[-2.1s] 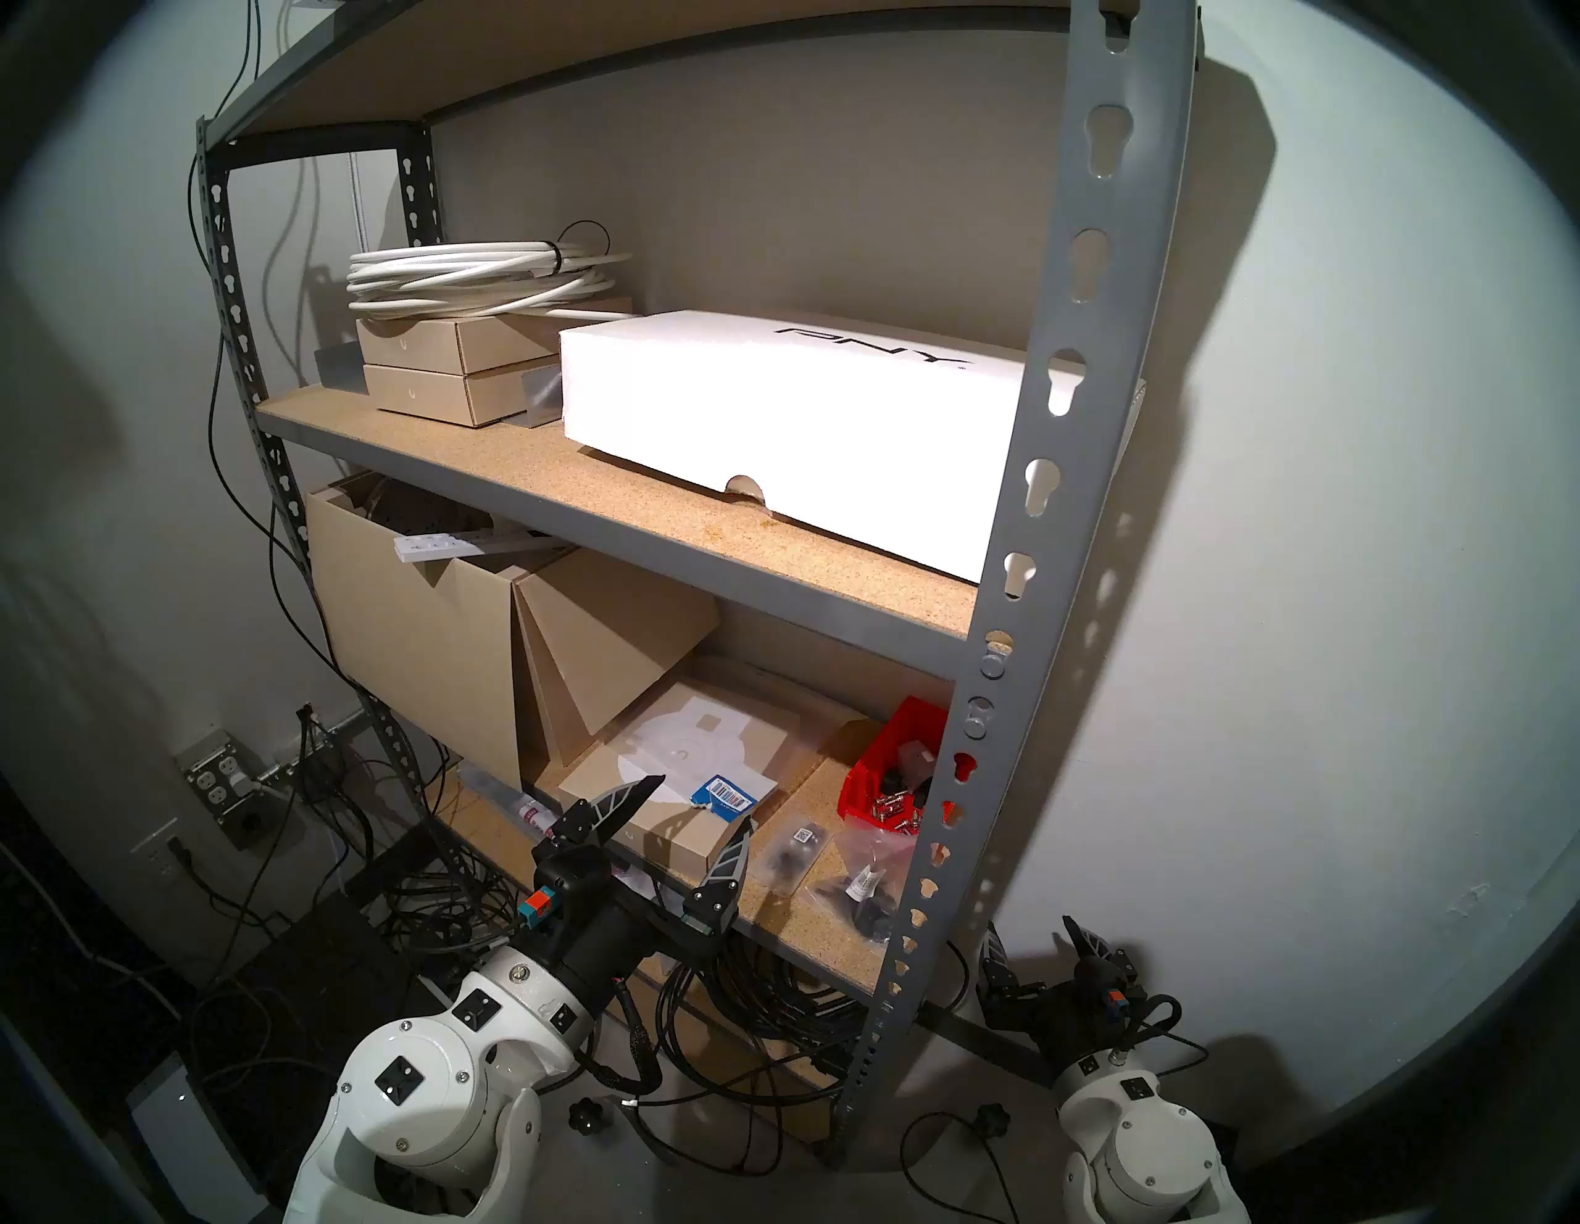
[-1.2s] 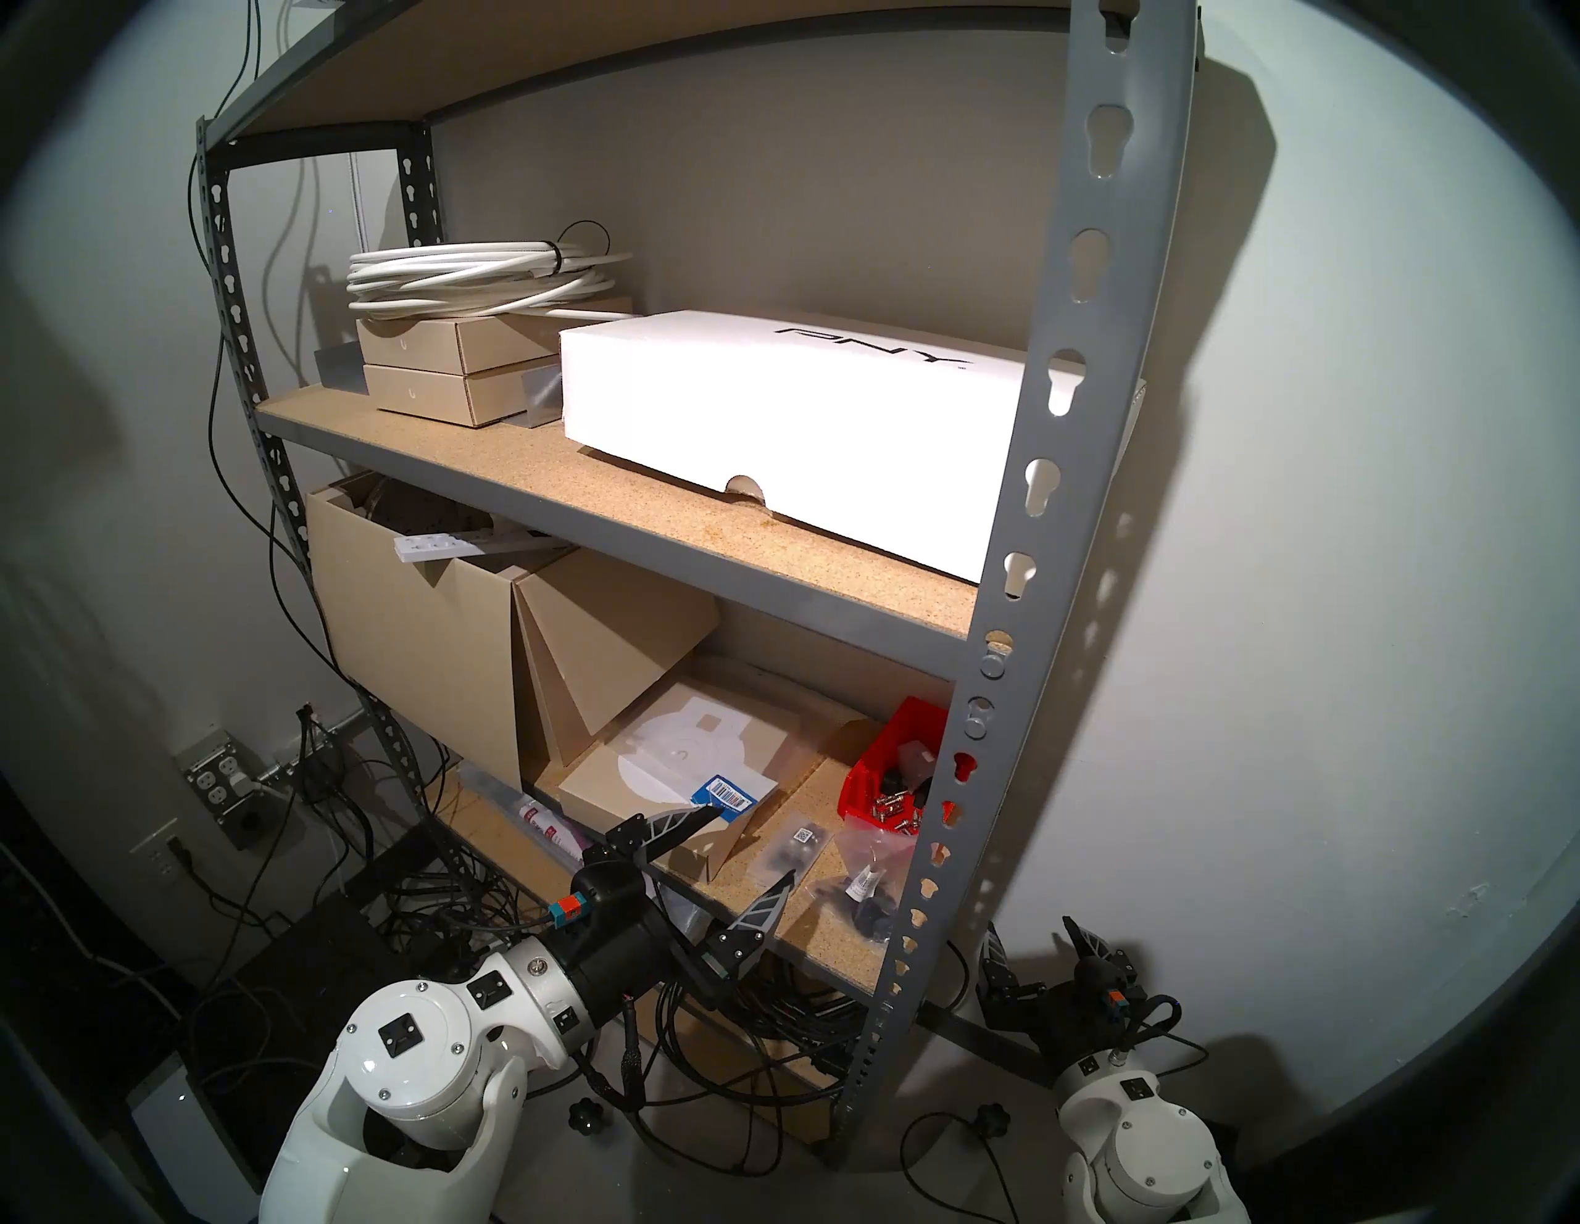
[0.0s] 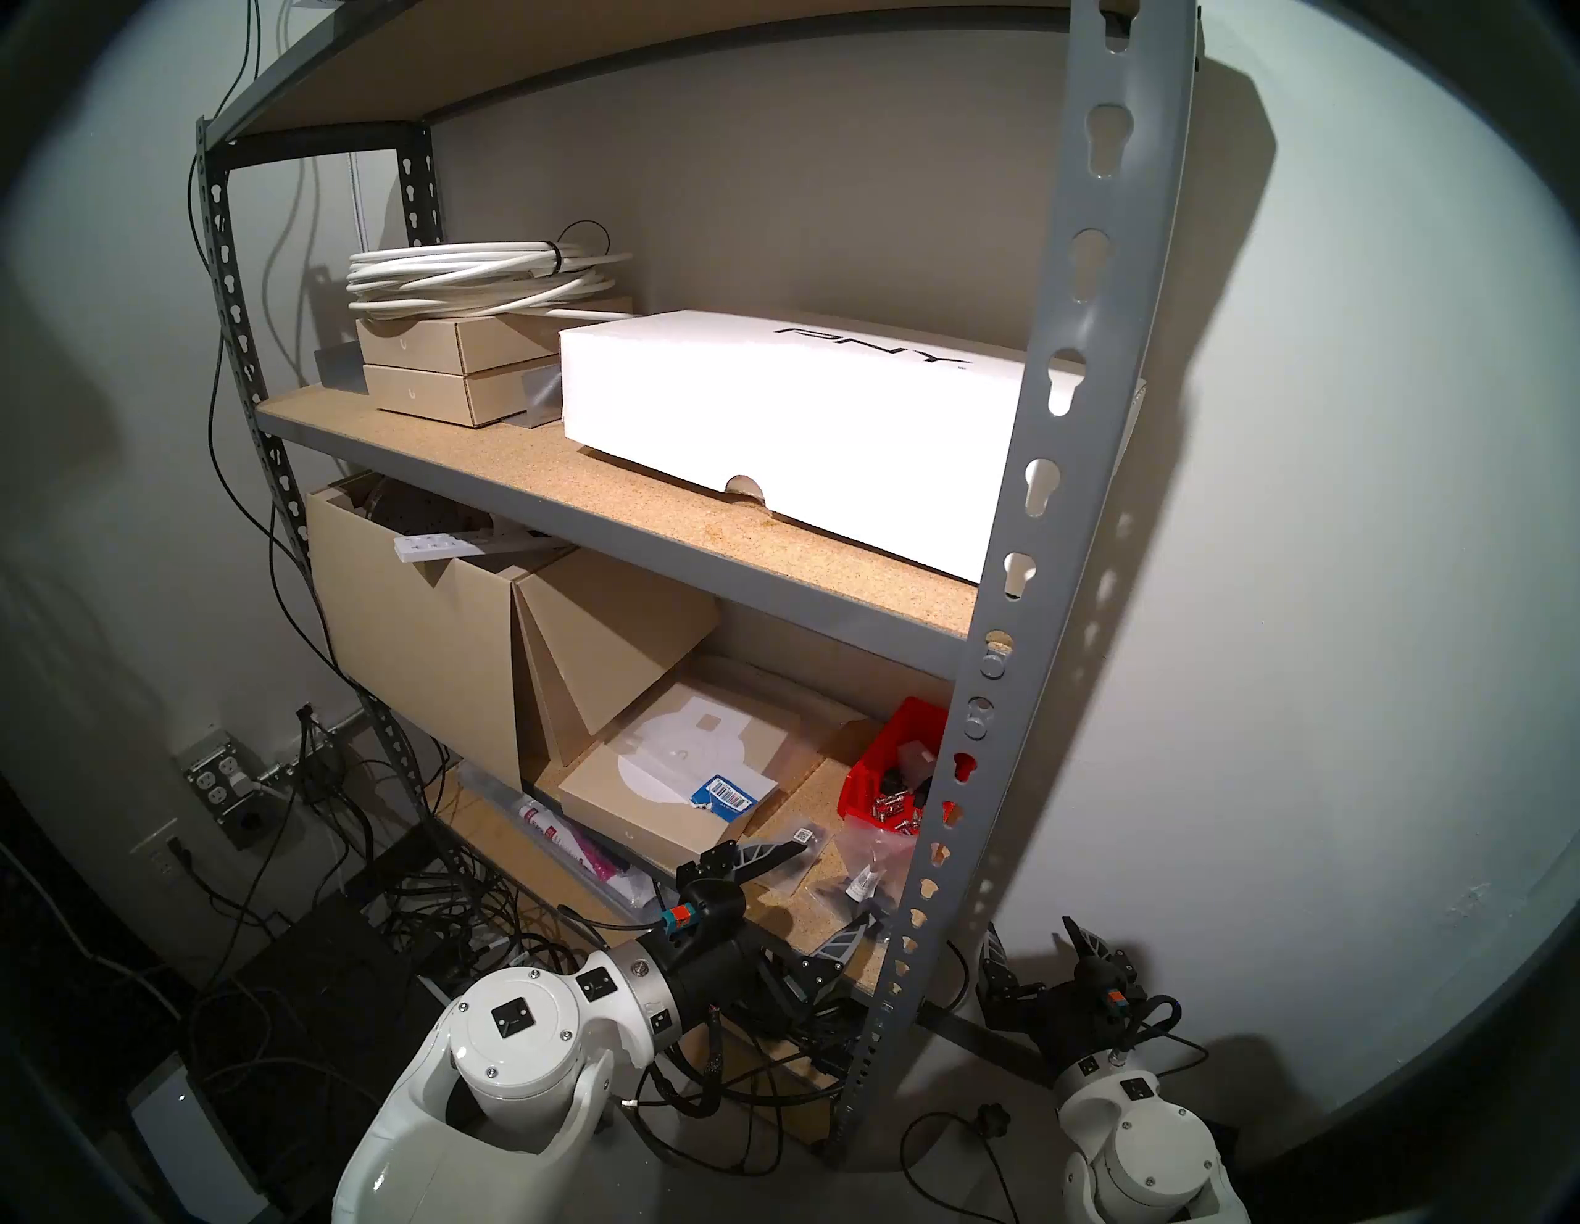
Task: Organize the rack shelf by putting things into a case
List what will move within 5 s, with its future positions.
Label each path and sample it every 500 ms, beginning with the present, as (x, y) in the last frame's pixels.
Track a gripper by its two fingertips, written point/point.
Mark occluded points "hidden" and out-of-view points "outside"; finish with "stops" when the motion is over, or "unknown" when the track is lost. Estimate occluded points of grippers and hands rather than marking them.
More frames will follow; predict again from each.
large clear bag of dark parts: (866, 881) (866, 881) (870, 881) (873, 881) (875, 866) (876, 841) (899, 787) (916, 753) (928, 756) (914, 780) (908, 780)
robot's left gripper: (804, 846)/(865, 909) (823, 845)/(881, 904) (837, 861)/(880, 905) (856, 872)/(877, 892) (854, 867)/(856, 869) (860, 844)/(863, 847) (887, 790)/(890, 792) (902, 756)/(905, 757) (919, 735)/(922, 736) (921, 702)/(940, 718) (889, 671)/(953, 720)

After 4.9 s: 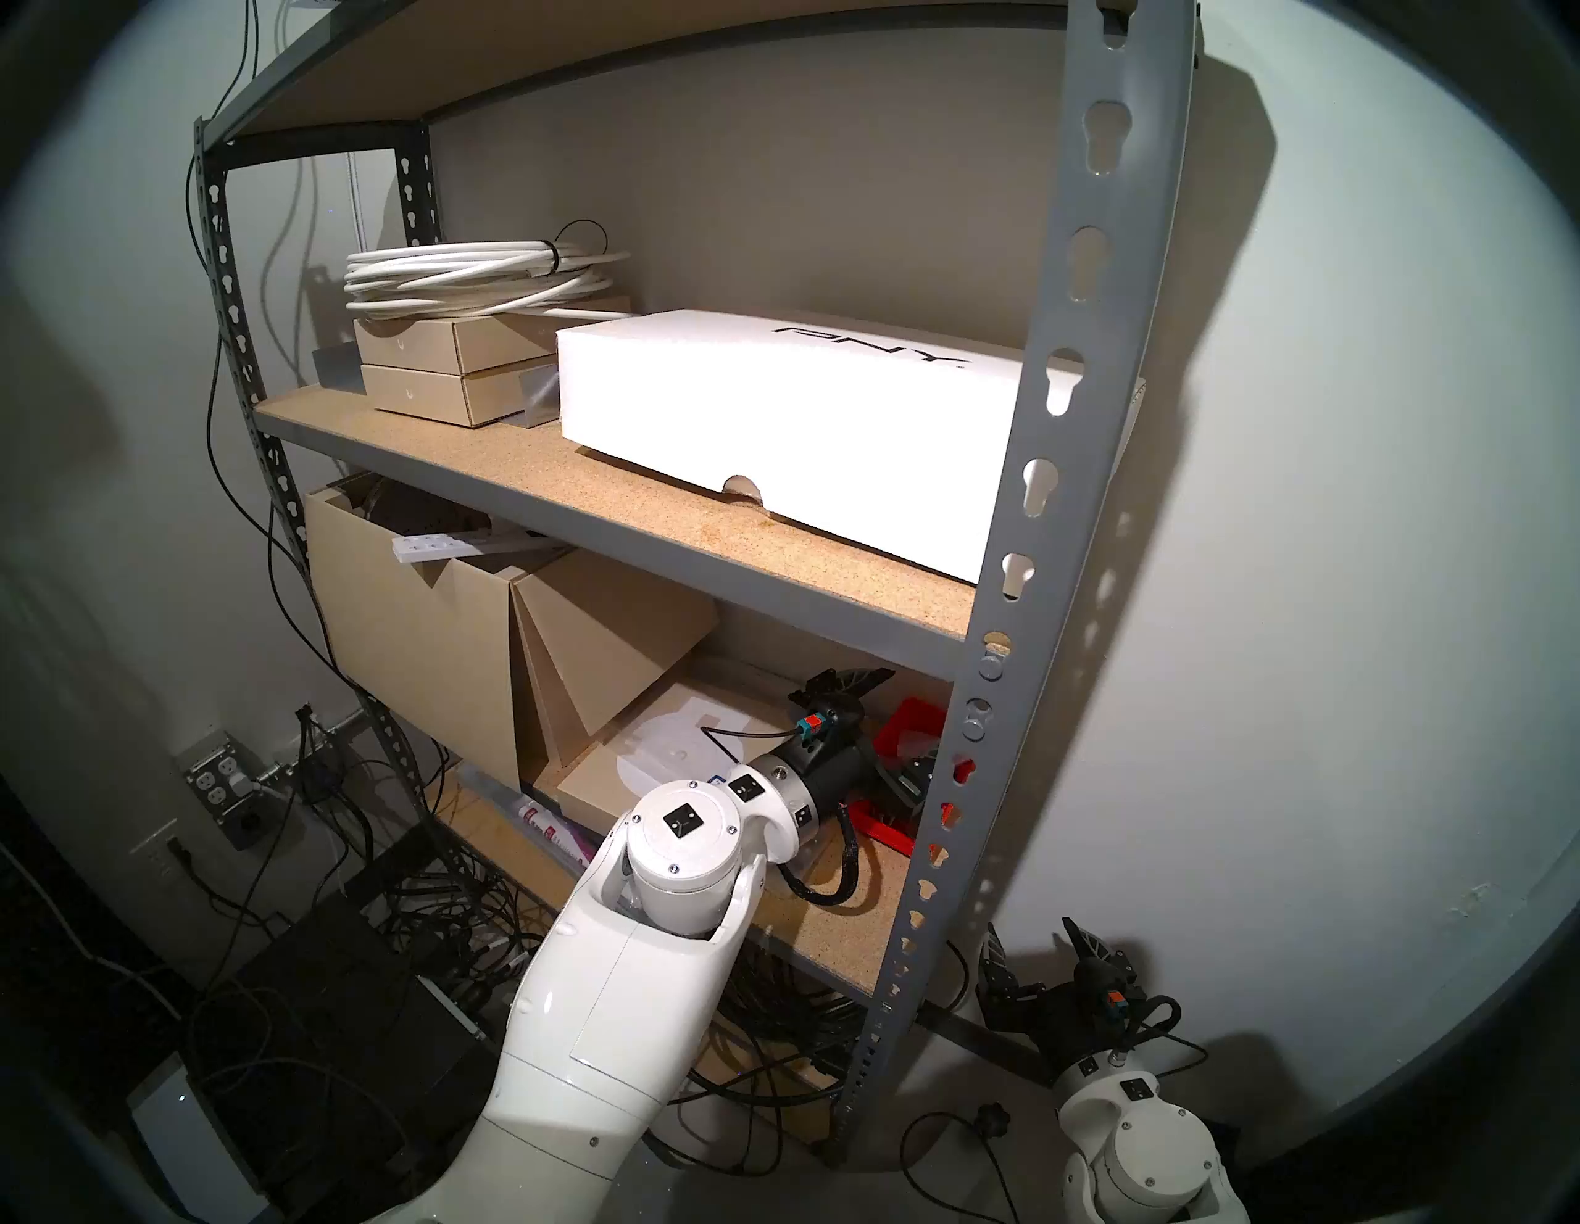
robot's left gripper: (894, 673)/(958, 722) (866, 704)/(934, 757) (814, 758)/(883, 811) (786, 806)/(854, 857) (782, 834)/(842, 881) (775, 838)/(831, 882) (761, 835)/(816, 875) (773, 844)/(827, 884) (773, 844)/(823, 881) (777, 850)/(800, 866) (797, 845)/(802, 849)

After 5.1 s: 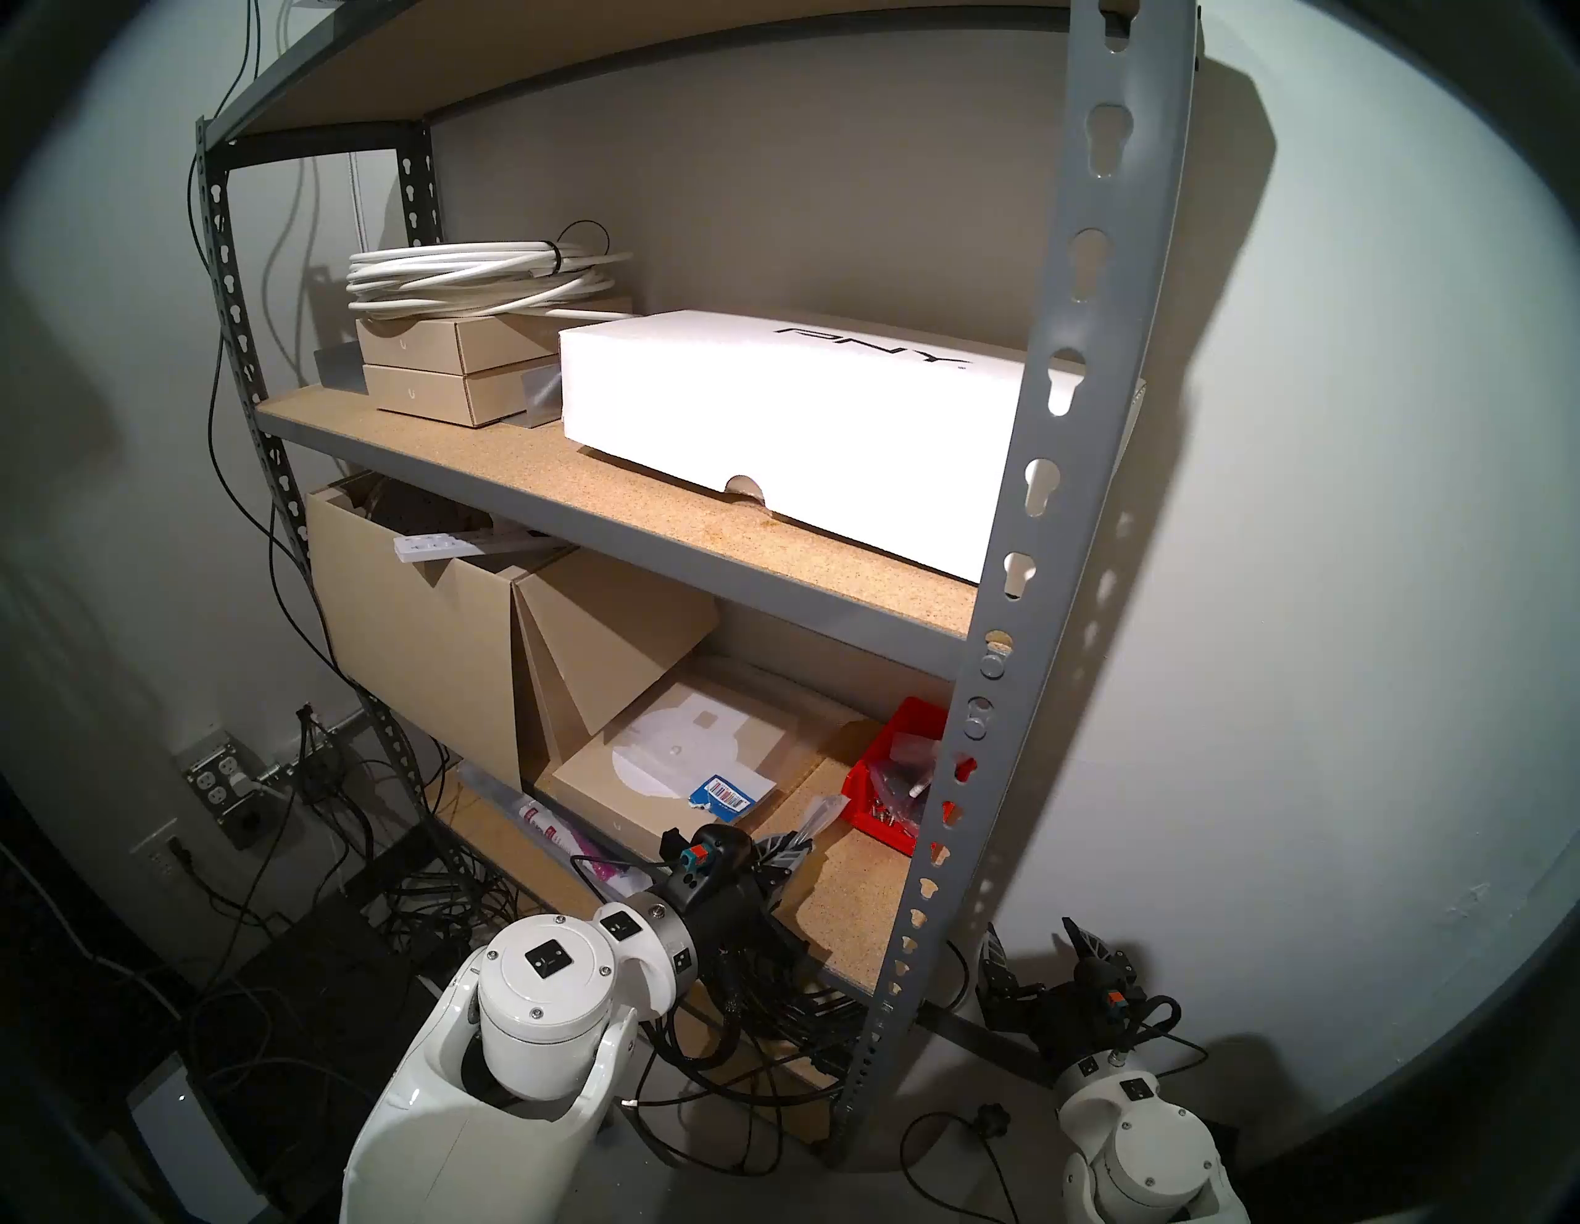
small clear bag with metal part: (810, 827) (866, 797) (887, 769) (903, 747) (912, 744) (915, 753) (906, 753) (897, 753) hidden hidden hidden
robot's left gripper: (802, 836)/(807, 840) (857, 807)/(863, 811) (888, 780)/(894, 784) (891, 751)/(896, 753) (914, 749)/(920, 752) (913, 769)/(918, 771) (913, 752)/(923, 756) (906, 736)/(933, 747) (893, 705)/(954, 730) (907, 672)/(972, 700) (858, 699)/(922, 734)

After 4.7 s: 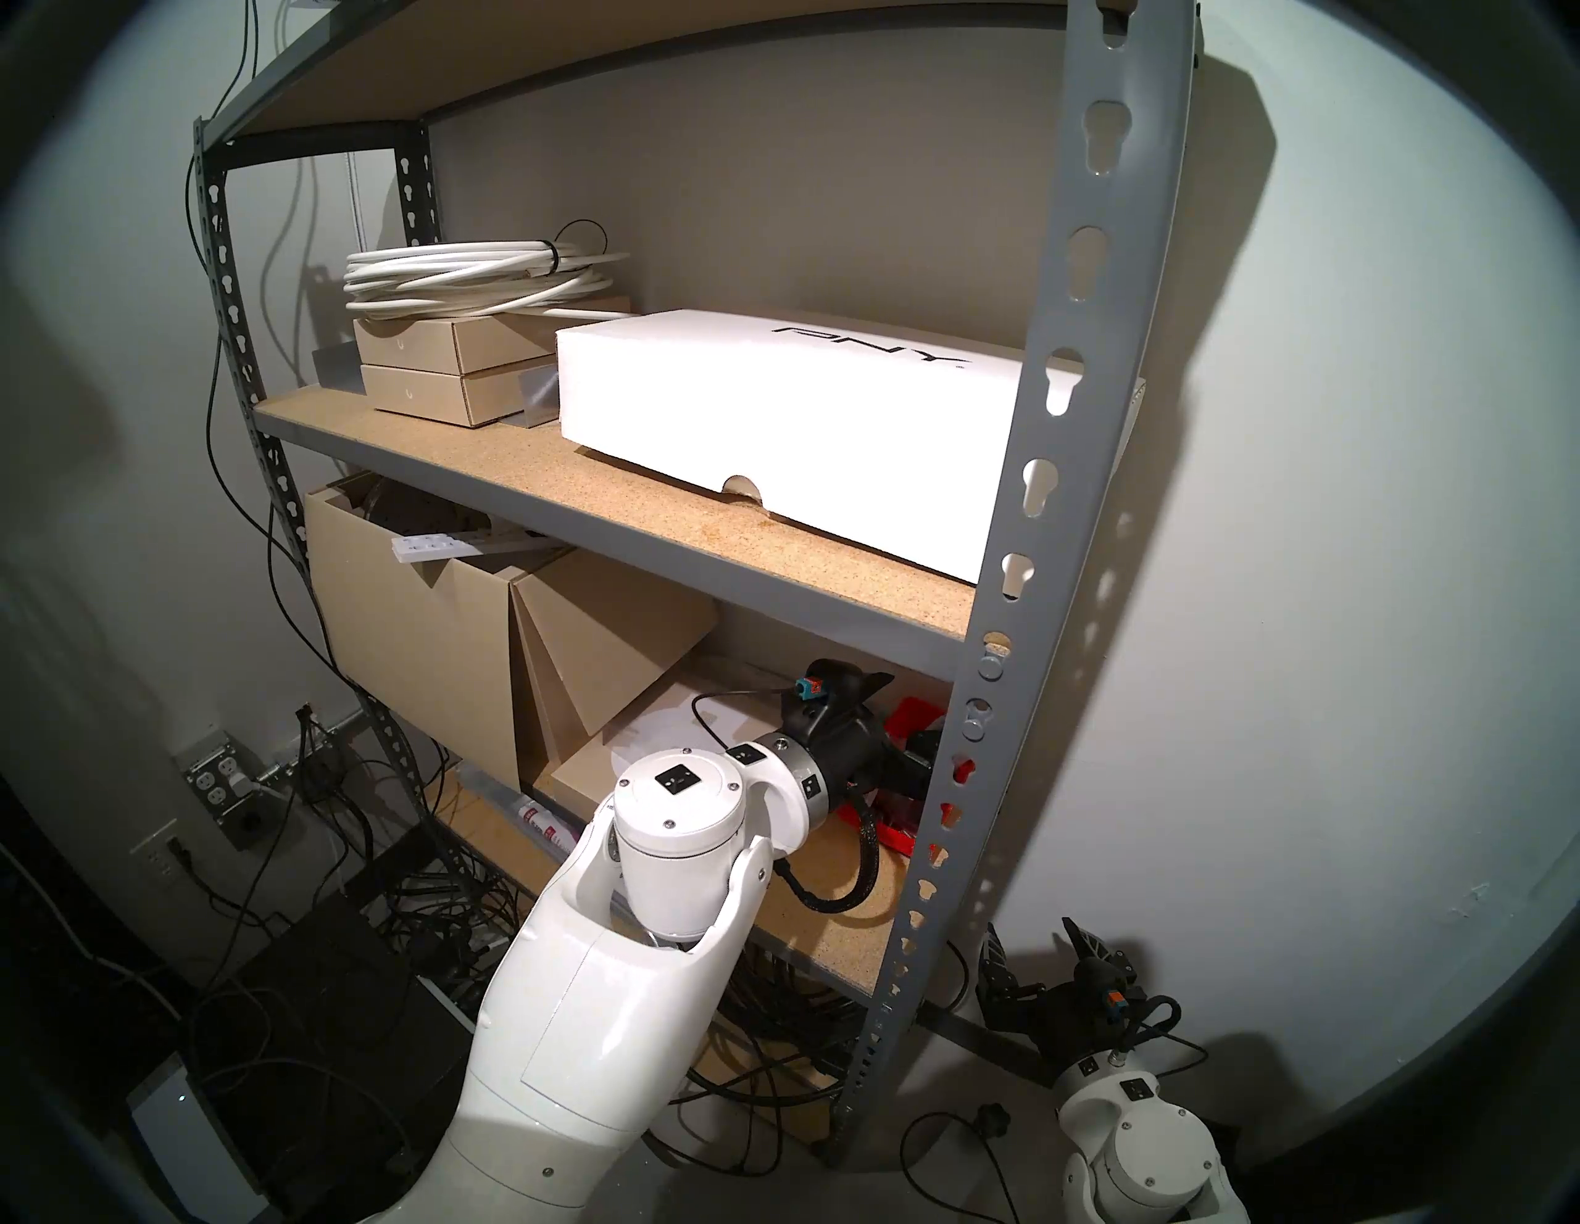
small clear bag with metal part: hidden hidden (876, 772) (876, 772) (876, 772) (876, 772) (876, 772) (876, 768) (867, 767) (856, 766) (844, 765)
robot's left gripper: (894, 677)/(960, 707) (851, 715)/(913, 754) (838, 736)/(898, 778) (836, 748)/(895, 787) (841, 752)/(897, 791) (836, 746)/(891, 784) (837, 750)/(890, 787) (848, 745)/(895, 779) (860, 754)/(888, 774) (868, 762)/(881, 770) (842, 771)/(854, 778)

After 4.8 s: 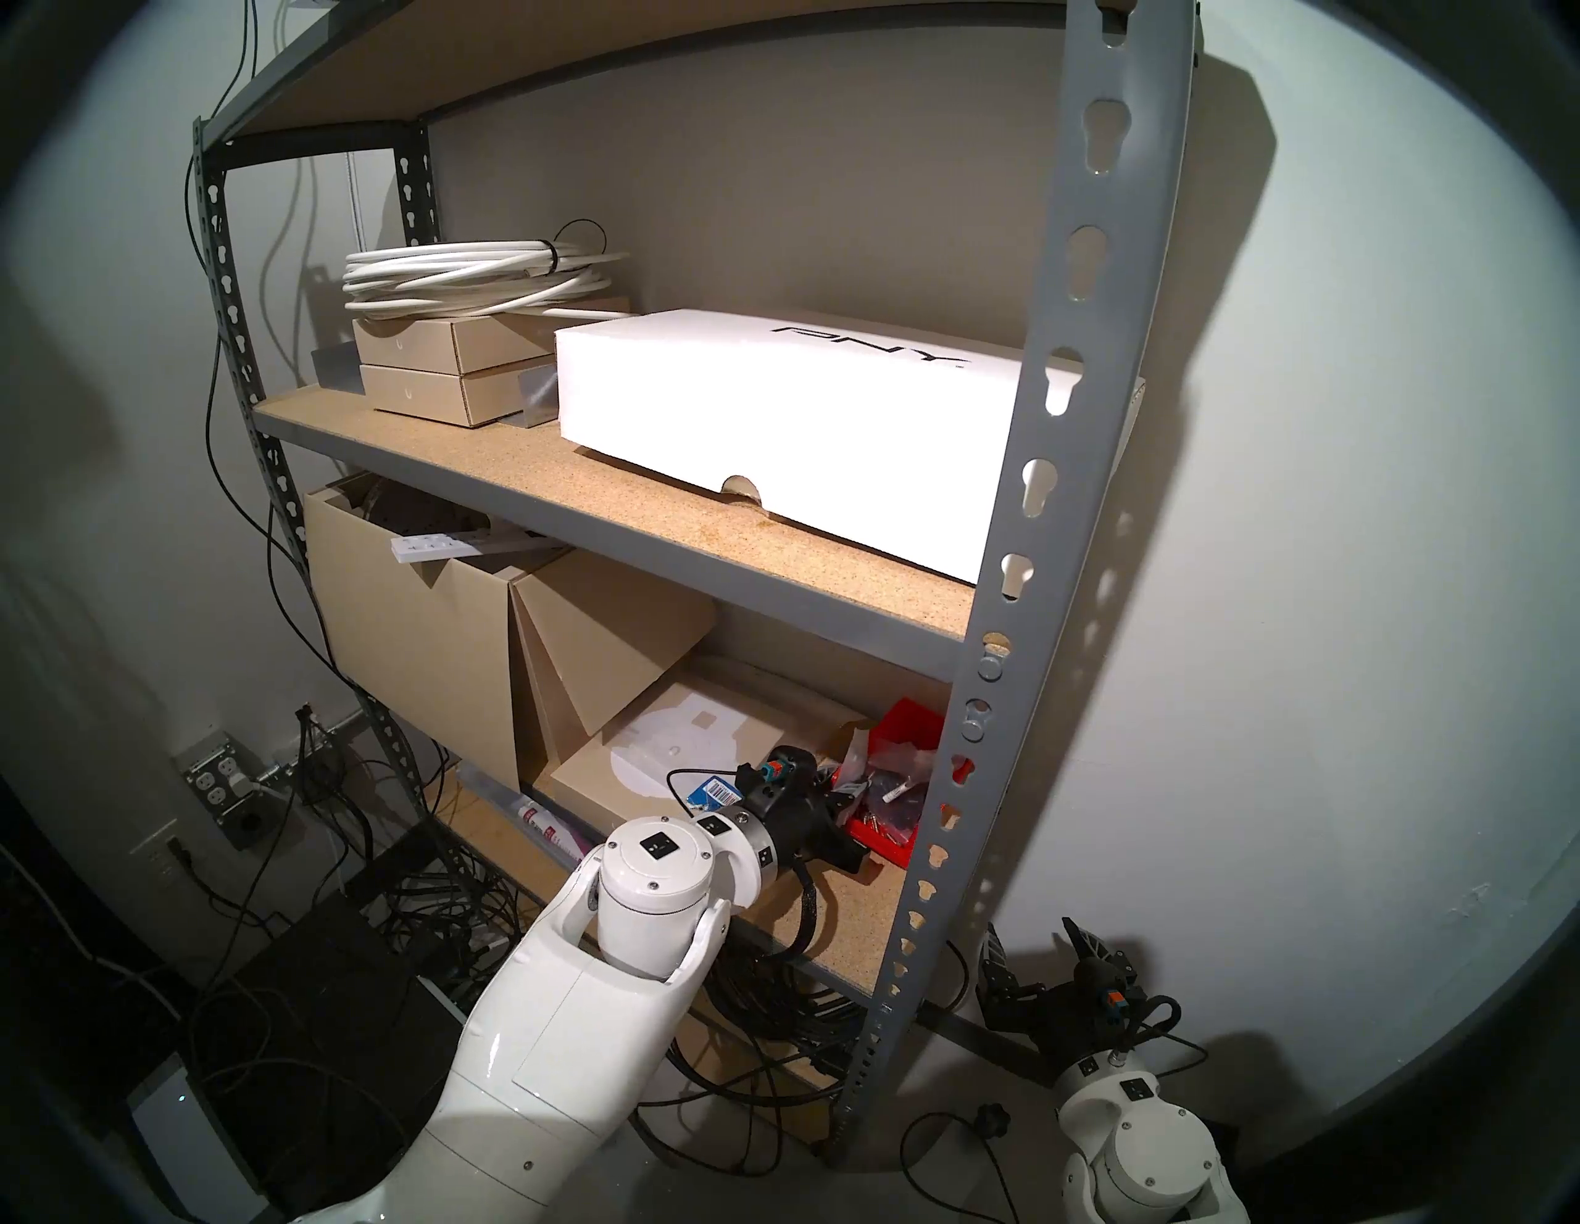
large clear bag of dark parts: (899, 785) (890, 784) (881, 782) (846, 757) (777, 731) (739, 722) (714, 708) (699, 723) stops
small clear bag with metal part: (849, 765) (836, 764) (822, 763) (781, 741) (708, 712) (672, 706) (647, 696) (637, 711) stops
red plastic bin: (899, 780) (890, 781) (881, 782) (847, 759) (781, 731) (744, 725) (718, 716) (706, 730) stops
robot's left gripper: (855, 768)/(867, 776) (827, 770)/(838, 775) (828, 772)/(840, 777) (809, 747)/(822, 753) (718, 715)/(730, 719) (686, 710)/(697, 713) (660, 701)/(670, 704) (649, 715)/(659, 717) stops

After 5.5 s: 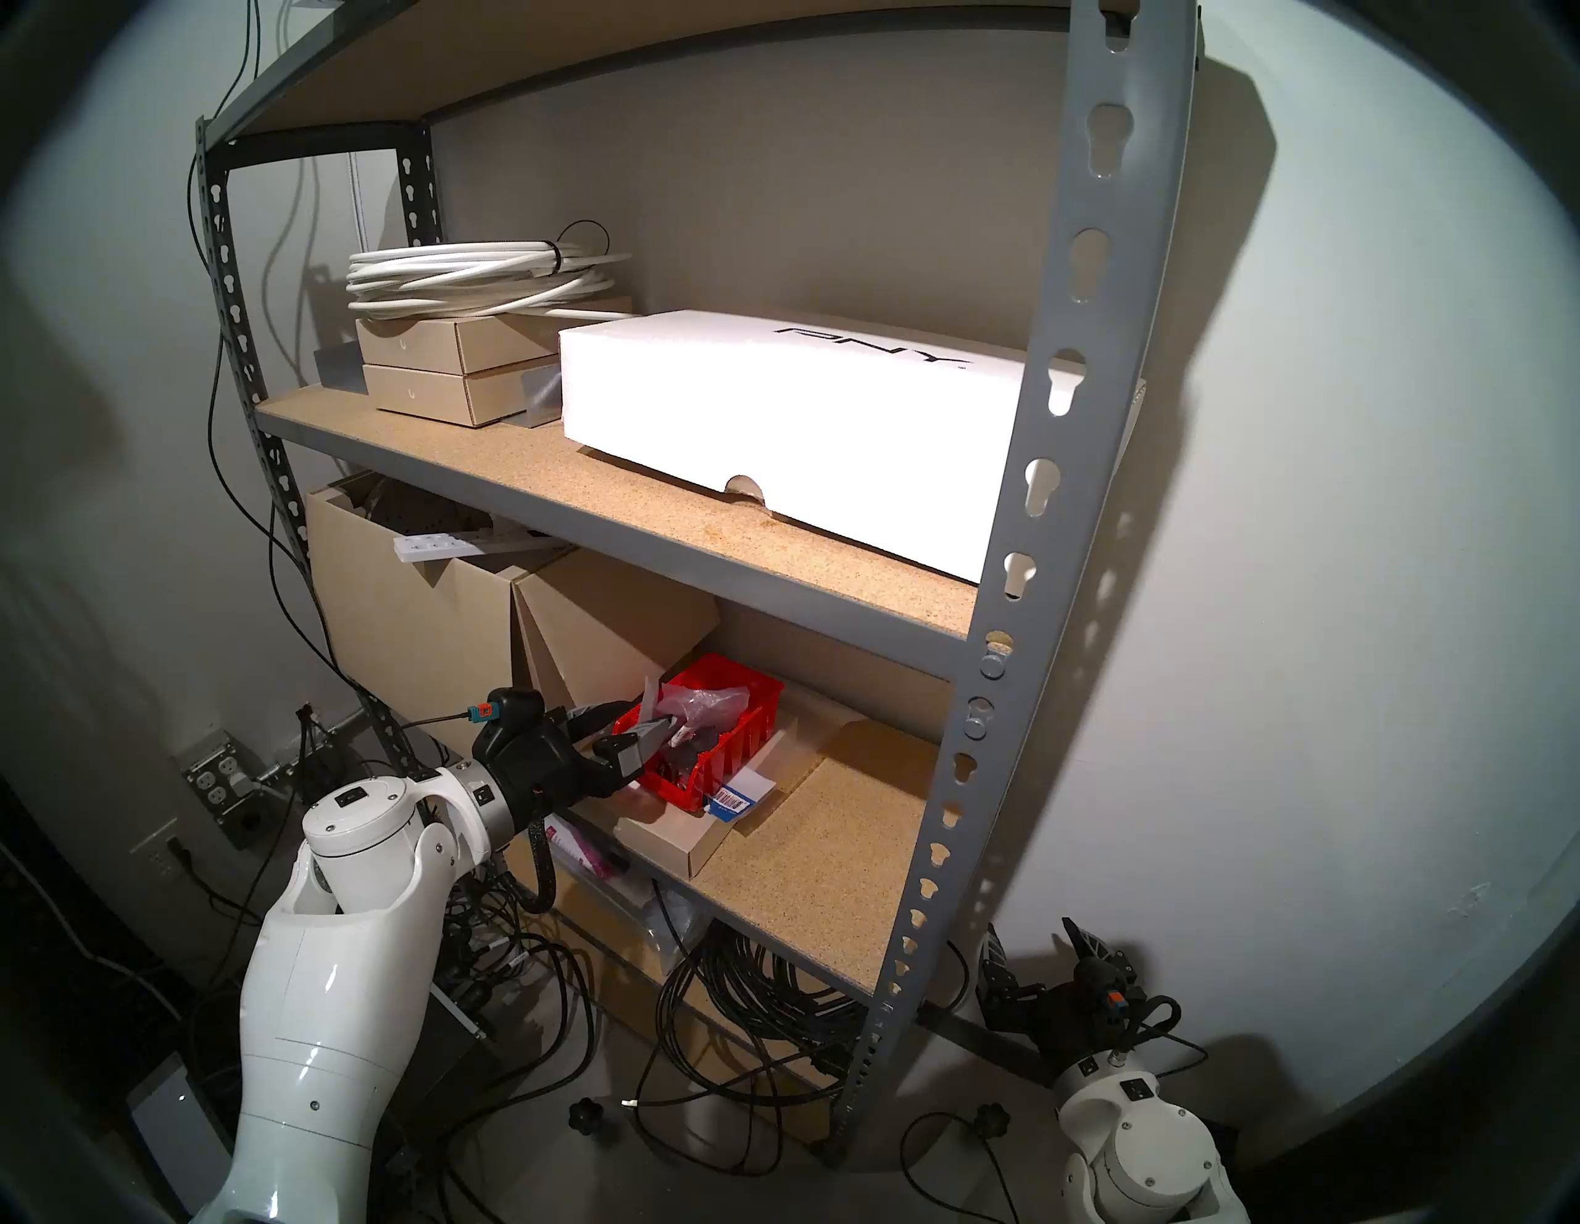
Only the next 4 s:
robot's left gripper: (628, 701)/(668, 714) (614, 667)/(657, 682) (607, 647)/(656, 664) (622, 658)/(675, 679) (592, 679)/(671, 700) (569, 731)/(643, 745) (550, 745)/(646, 761) (549, 748)/(645, 763) unknown

